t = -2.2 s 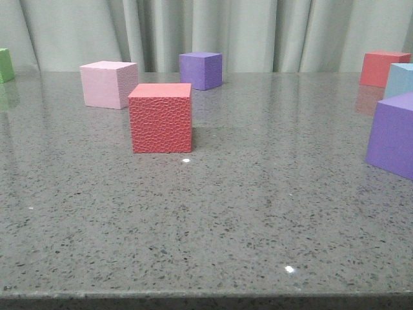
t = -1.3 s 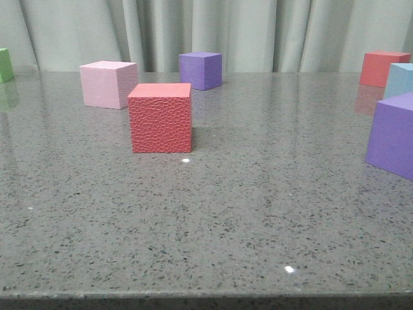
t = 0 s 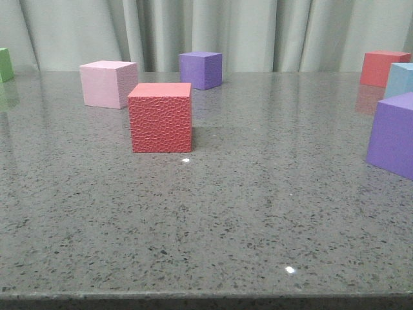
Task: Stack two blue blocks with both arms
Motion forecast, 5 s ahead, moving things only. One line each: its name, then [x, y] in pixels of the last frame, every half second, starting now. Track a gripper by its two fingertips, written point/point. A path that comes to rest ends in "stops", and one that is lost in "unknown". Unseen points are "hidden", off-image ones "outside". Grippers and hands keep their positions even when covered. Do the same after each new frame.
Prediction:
light blue block: [407, 88] [407, 88] [407, 88] [407, 88] [407, 88] [407, 88] [407, 88] [382, 74] [358, 61] [309, 55] [225, 60]
robot's right gripper: outside outside outside outside outside [407, 50]/outside [385, 68]/outside [387, 79]/outside [374, 51]/[412, 53] [276, 42]/[309, 46] [205, 47]/[237, 56]

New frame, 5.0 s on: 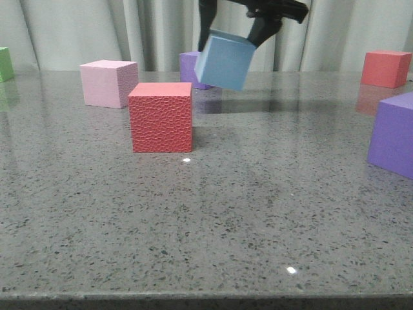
light blue block: [225, 60] [211, 72] [205, 85] [202, 88] stops
robot's right gripper: [205, 47]/[237, 56] [186, 65]/[217, 76] [186, 63]/[220, 76] [183, 58]/[223, 74] outside outside outside outside outside stops

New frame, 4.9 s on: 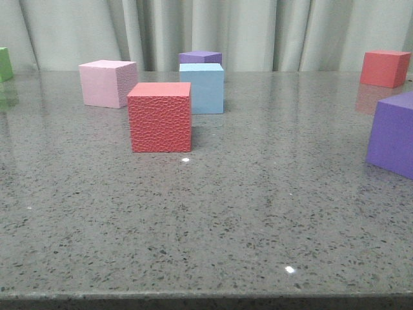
light blue block: hidden hidden hidden [46, 0] [124, 6] [196, 21] [195, 31] [195, 39] [194, 40] [197, 43] [201, 45]
robot's left gripper: outside outside outside outside outside outside [172, 4]/outside [170, 7]/outside [168, 8]/outside [166, 8]/outside outside

